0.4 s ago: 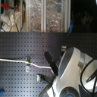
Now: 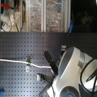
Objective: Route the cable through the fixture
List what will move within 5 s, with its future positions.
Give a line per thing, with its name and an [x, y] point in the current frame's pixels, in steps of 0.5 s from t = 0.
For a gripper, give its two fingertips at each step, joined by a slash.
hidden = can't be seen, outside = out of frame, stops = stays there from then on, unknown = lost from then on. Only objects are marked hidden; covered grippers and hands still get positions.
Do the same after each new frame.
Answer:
white cable: [49, 67] [48, 66] [48, 65] [48, 63] [47, 62] [47, 61] [46, 59] [46, 58] [45, 56] [45, 55] [45, 55]
robot's right gripper: [59, 73]/[60, 72] [58, 71]/[59, 70] [58, 69]/[58, 68] [57, 67]/[57, 66] [56, 65]/[56, 64] [55, 62]/[55, 61] [54, 62]/[55, 61] [54, 60]/[55, 60] [52, 61]/[53, 60] [52, 60]/[53, 59] [51, 60]/[52, 59]

